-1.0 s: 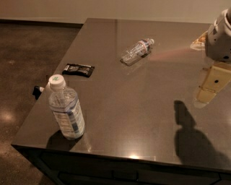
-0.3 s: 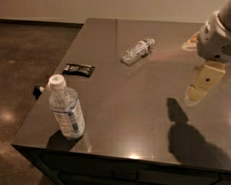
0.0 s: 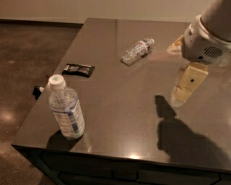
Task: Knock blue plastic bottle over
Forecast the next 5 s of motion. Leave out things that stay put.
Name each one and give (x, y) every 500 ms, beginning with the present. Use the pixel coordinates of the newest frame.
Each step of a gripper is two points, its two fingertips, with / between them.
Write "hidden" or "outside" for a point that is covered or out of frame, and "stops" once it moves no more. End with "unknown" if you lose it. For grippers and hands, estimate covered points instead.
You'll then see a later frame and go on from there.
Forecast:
plastic bottle with blue label and white cap: (67, 110) (67, 110) (67, 110) (67, 110) (67, 110) (67, 110) (67, 110) (66, 108) (65, 106) (75, 91) (91, 77)
robot gripper: (175, 105)/(168, 51) (157, 108)/(147, 57) (142, 114)/(128, 65) (124, 123)/(110, 74) (107, 128)/(96, 78) (92, 132)/(83, 81) (77, 136)/(70, 83) (65, 127)/(66, 85) (54, 118)/(62, 87) (63, 101)/(70, 74) (82, 87)/(84, 62)

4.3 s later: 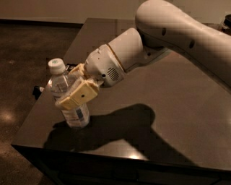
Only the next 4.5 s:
plastic bottle with blue label and white cap: (69, 96) (85, 82) (101, 68) (116, 58) (131, 60) (139, 63) (143, 68) (145, 74) (145, 79) (146, 82)
robot gripper: (57, 106)/(65, 78) (76, 92)/(79, 66) (94, 78)/(94, 54) (110, 69)/(107, 46) (125, 71)/(121, 48) (134, 75)/(127, 53) (138, 81)/(131, 59) (140, 87)/(132, 66) (142, 92)/(133, 70) (145, 97)/(133, 73)

